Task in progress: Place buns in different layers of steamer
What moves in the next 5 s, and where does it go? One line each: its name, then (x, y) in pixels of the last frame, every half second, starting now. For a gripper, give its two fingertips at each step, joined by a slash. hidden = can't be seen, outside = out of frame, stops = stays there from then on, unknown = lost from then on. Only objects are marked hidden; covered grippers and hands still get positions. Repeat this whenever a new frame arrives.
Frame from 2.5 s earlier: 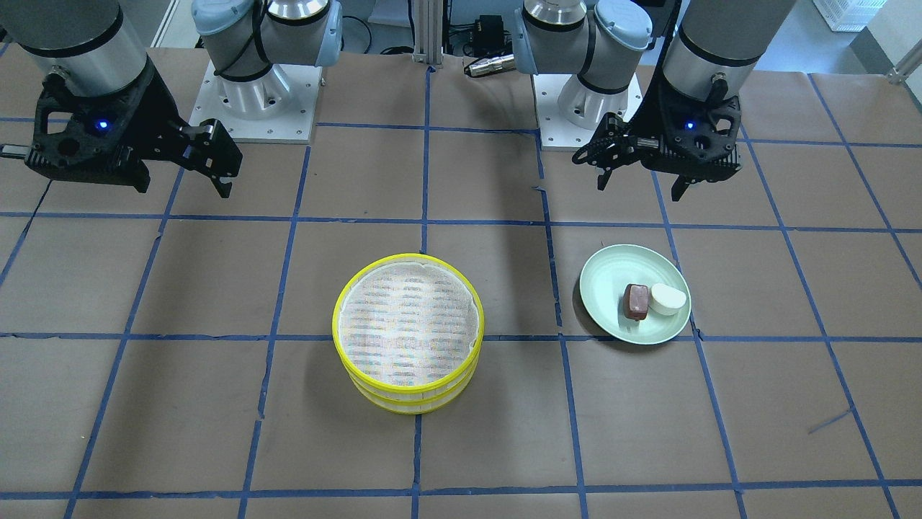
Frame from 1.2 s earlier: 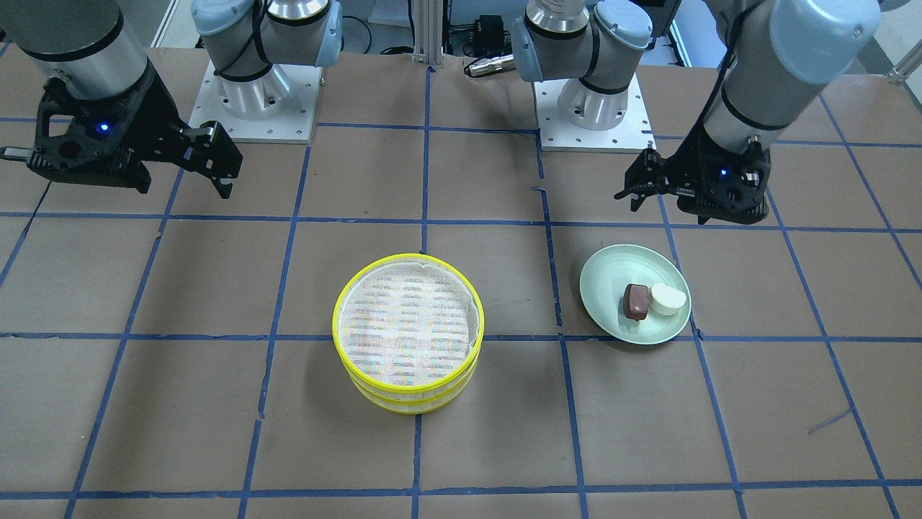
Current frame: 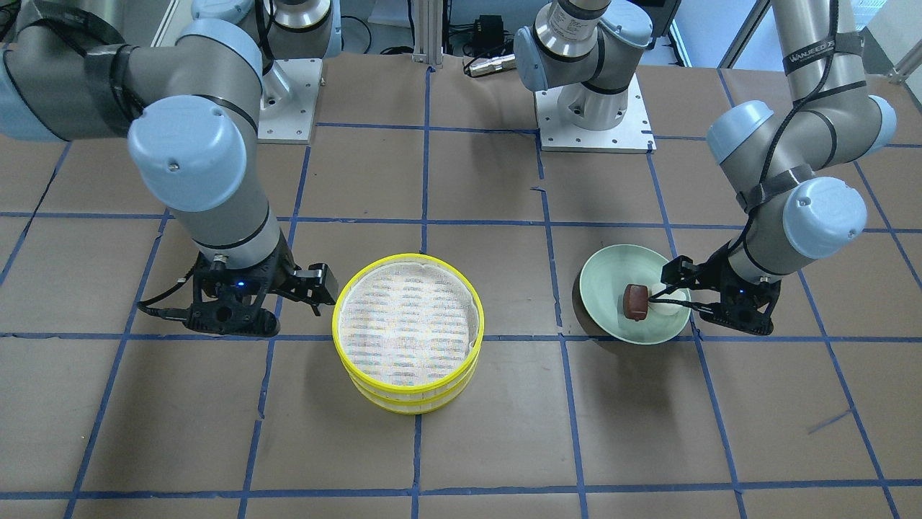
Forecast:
yellow-rimmed steamer tray: (408, 327) (408, 327) (408, 327) (406, 327) (399, 325) (363, 315) (294, 306) (232, 308) (209, 309) stops
white bun: (667, 298) (667, 298) (667, 298) hidden hidden hidden hidden (668, 300) (622, 312) (546, 331) (469, 351)
robot's left gripper: (714, 302)/(664, 287) (694, 295)/(651, 282) (697, 303)/(655, 290) (695, 306)/(656, 294) (675, 302)/(668, 300) (673, 302)/(672, 301) (689, 305)/(688, 305) (697, 303)/(695, 302) (609, 296)/(607, 296) (464, 323)/(462, 323) (438, 329)/(407, 329)
robot's right gripper: (329, 313)/(266, 307) (352, 320)/(292, 315) (358, 327)/(303, 322) (340, 320)/(319, 318) (316, 311)/(311, 311) (254, 293)/(248, 293) (136, 300)/(130, 300) (120, 306)/(114, 307) (122, 308)/(116, 308) (126, 308)/(120, 309) (130, 307)/(124, 307)

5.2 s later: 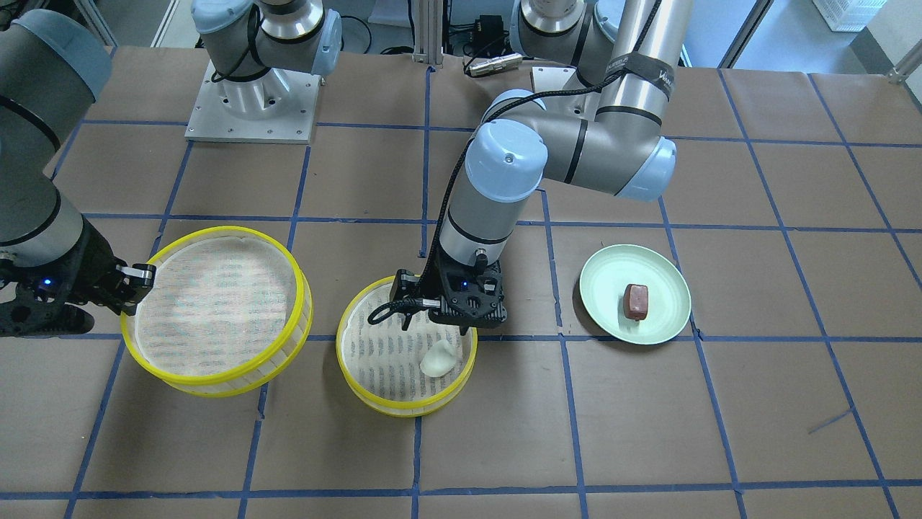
yellow-rimmed steamer tray: (217, 310) (254, 314) (293, 319) (376, 337) (389, 336) (401, 334) stops
brown bun: (635, 301) hidden hidden (635, 301) (638, 307) (642, 312) (628, 310) (565, 287) (501, 265) (467, 271) (442, 285)
robot's left gripper: (459, 332)/(410, 328) (585, 363)/(526, 350) (645, 331)/(591, 316) (663, 305)/(614, 290) (653, 303)/(609, 289) (638, 309)/(628, 306) (641, 312)/(635, 310) (558, 286)/(553, 285) (502, 260)/(497, 259) (474, 252)/(469, 249) (445, 279)/(441, 276)
robot's right gripper: (131, 307)/(125, 307) (131, 306)/(125, 306) (214, 303)/(209, 303) (313, 316)/(308, 315) (337, 316)/(332, 315) (338, 316)/(334, 315) (337, 311)/(332, 310) (335, 308)/(331, 307) (339, 309)/(326, 306) (325, 310)/(267, 297) (229, 275)/(159, 268)

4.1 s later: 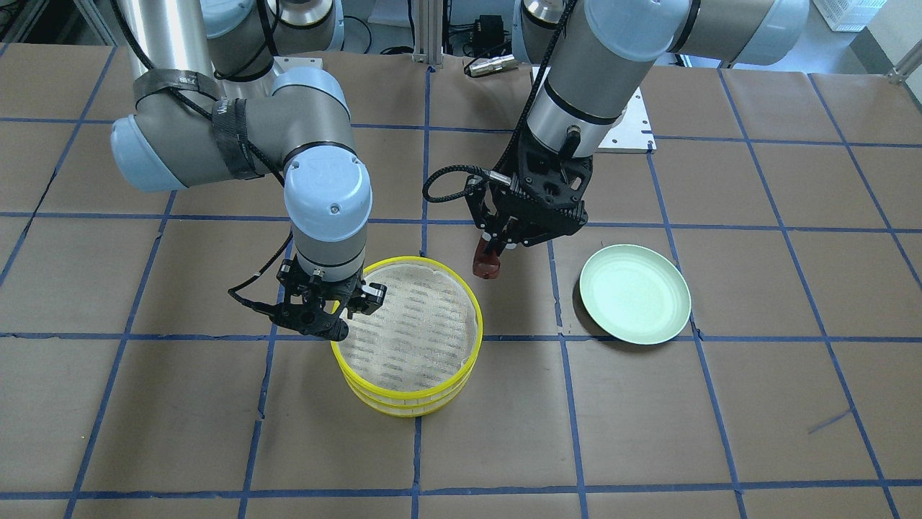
brown bun: (487, 259) (462, 274) (437, 289) (413, 287) (424, 296) (459, 323) stops
robot's left gripper: (494, 257)/(489, 255) (472, 252)/(467, 250) (436, 287)/(432, 284) (442, 306)/(404, 281) (452, 306)/(396, 272) (452, 306)/(396, 271) (464, 306)/(408, 267) (521, 275)/(463, 242) (621, 235)/(560, 217) (693, 220)/(627, 212) (698, 216)/(631, 209)
robot's right gripper: (343, 310)/(320, 304) (306, 307)/(244, 294) (214, 264)/(143, 258) (200, 248)/(127, 243) stops

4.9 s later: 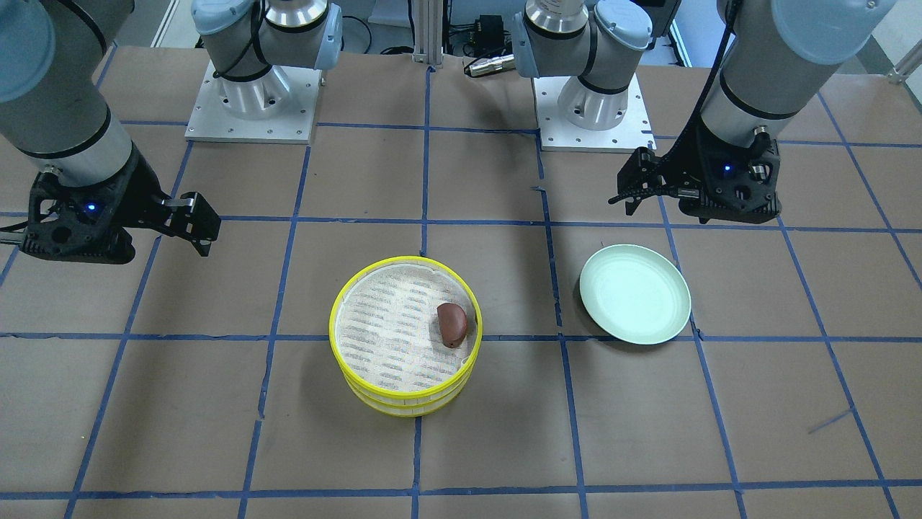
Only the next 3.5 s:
robot's left gripper: (698, 216)/(631, 209) (695, 216)/(628, 208) (692, 215)/(626, 207) (686, 215)/(620, 206) (685, 214)/(620, 205) (684, 219)/(618, 209) (665, 213)/(600, 199) (659, 209)/(595, 194)

